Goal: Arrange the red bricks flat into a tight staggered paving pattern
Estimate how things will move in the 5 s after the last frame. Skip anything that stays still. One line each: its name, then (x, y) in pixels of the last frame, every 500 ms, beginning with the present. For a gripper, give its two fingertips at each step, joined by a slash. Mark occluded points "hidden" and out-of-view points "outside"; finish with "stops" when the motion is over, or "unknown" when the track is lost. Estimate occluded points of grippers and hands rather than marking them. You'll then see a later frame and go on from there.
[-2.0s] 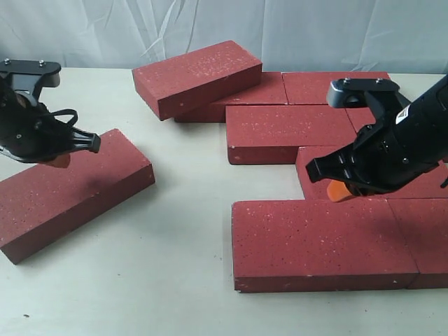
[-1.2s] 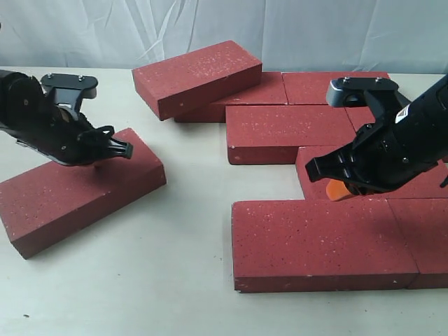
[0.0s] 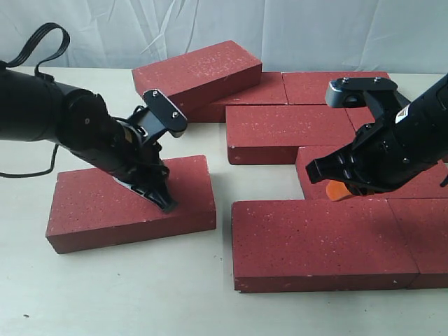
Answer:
red brick: (132, 200) (132, 200) (132, 200) (132, 200) (132, 200) (138, 193) (139, 192) (145, 189) (147, 186) (148, 183) (148, 182)
robot's left gripper: (165, 184)/(166, 184) (154, 159)/(154, 159) (71, 167)/(71, 167) (64, 240)/(64, 240) (64, 253)/(64, 253) (70, 237)/(71, 237) (93, 236)/(94, 236) (102, 218)/(103, 218) (134, 220)/(134, 220) (140, 209)/(140, 209) (146, 207)/(146, 207)
robot's right gripper: (331, 195)/(331, 195) (331, 195)/(331, 195) (331, 197)/(331, 197) (325, 167)/(325, 167) stops

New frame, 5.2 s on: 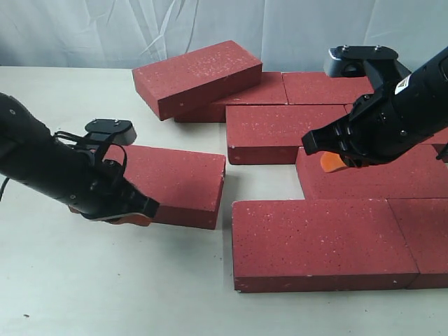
robot's left gripper: (149, 219)/(150, 220) (179, 217)/(179, 217) (191, 214)/(192, 214) (204, 184)/(204, 184) (53, 180)/(54, 180) (62, 192)/(63, 192) (83, 202)/(83, 202) (68, 201)/(69, 201) (65, 198)/(65, 198) (68, 193)/(68, 193) (71, 192)/(71, 192)
robot's right gripper: (325, 167)/(325, 167) (325, 167)/(325, 167) (325, 167)/(325, 167) (325, 167)/(325, 167) (325, 167)/(325, 167) (325, 167)/(325, 167) (324, 166)/(324, 166) (324, 167)/(324, 167) (276, 216)/(276, 216) (274, 244)/(274, 244) (276, 248)/(276, 248)

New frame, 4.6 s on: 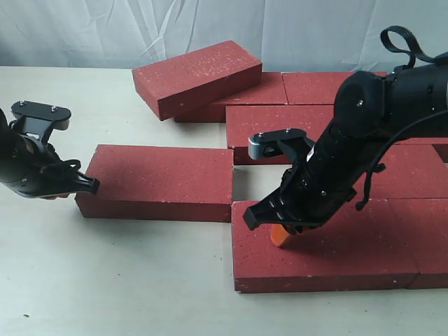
red brick: (157, 180) (157, 180) (158, 181) (156, 181) (159, 179) (161, 176) (161, 176) (163, 177) (178, 178) (200, 179) (219, 179)
robot's left gripper: (68, 192)/(69, 192) (75, 195)/(75, 195) (85, 201)/(85, 201) (76, 201)/(76, 201) (74, 183)/(75, 183) (79, 187)/(79, 187) (82, 188)/(82, 188) (84, 192)/(84, 192) (104, 200)/(104, 201) (126, 197)/(126, 197) (141, 195)/(142, 195)
robot's right gripper: (276, 247)/(276, 247) (276, 248)/(276, 248) (277, 248)/(277, 248) (249, 211)/(249, 211) (210, 216)/(210, 216) (216, 212)/(216, 212) (216, 210)/(216, 210) (230, 185)/(230, 185) (249, 175)/(249, 175) (242, 169)/(242, 169) (241, 169)/(241, 169)

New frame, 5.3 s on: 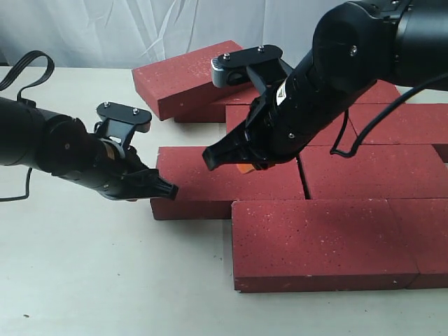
robot's left gripper: (151, 192)/(151, 192) (153, 188)/(153, 189) (155, 188)/(155, 188) (158, 194)/(158, 194) (134, 156)/(135, 156) (110, 112)/(111, 112) (109, 89)/(109, 89) (124, 96)/(124, 96) (133, 95)/(133, 95) (138, 96)/(138, 96) (135, 89)/(135, 89)
robot's right gripper: (241, 169)/(241, 169) (240, 169)/(240, 169) (239, 166)/(239, 166) (238, 165)/(238, 165) (238, 170)/(238, 170) (278, 110)/(278, 110) (275, 67)/(275, 67) (277, 49)/(277, 49) (270, 61)/(270, 61) (254, 76)/(254, 76) (252, 74)/(252, 74)

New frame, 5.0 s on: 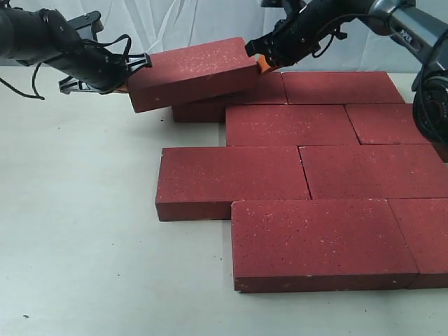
red brick: (193, 74) (139, 89) (85, 104) (96, 131) (97, 131) (97, 131) (97, 131) (97, 131) (97, 131) (104, 131) (107, 133)
robot's left gripper: (135, 89)/(135, 89) (68, 73)/(69, 73) (20, 110)/(20, 110) (25, 141)/(25, 141) outside outside (42, 103)/(43, 103) (78, 114)/(78, 114) (108, 116)/(109, 116) (126, 126)/(127, 126) (130, 129)/(130, 129)
robot's right gripper: (252, 74)/(252, 74) (208, 58)/(208, 58) (154, 110)/(154, 110) (164, 151)/(164, 151) (184, 97)/(184, 97) (216, 125)/(216, 125) (316, 144)/(316, 144) (307, 129)/(307, 129) (271, 122)/(271, 122) stops

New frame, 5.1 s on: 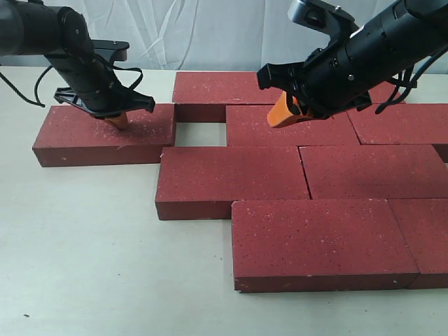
red brick: (107, 133) (95, 134) (115, 133) (115, 133) (115, 133) (124, 133) (134, 134) (150, 133) (159, 133) stops
robot's left gripper: (129, 129)/(130, 129) (116, 128)/(117, 129) (140, 125)/(140, 125) (64, 91)/(64, 91) (32, 116)/(32, 116) (49, 134)/(50, 134) (69, 141)/(69, 141) (91, 138)/(92, 138) (99, 143)/(99, 143) (102, 141)/(102, 141) (91, 143)/(91, 143)

